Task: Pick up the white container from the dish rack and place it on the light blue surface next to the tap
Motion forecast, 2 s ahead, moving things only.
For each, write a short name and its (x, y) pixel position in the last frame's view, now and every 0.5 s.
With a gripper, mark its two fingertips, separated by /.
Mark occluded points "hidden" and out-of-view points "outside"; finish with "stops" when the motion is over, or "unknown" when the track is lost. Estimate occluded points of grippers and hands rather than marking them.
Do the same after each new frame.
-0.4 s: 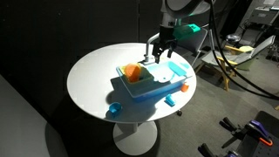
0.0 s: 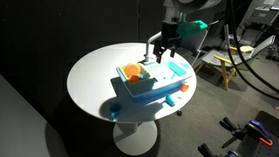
gripper: (172, 57)/(159, 62) (184, 45)/(170, 50) (199, 38)/(184, 42) stops

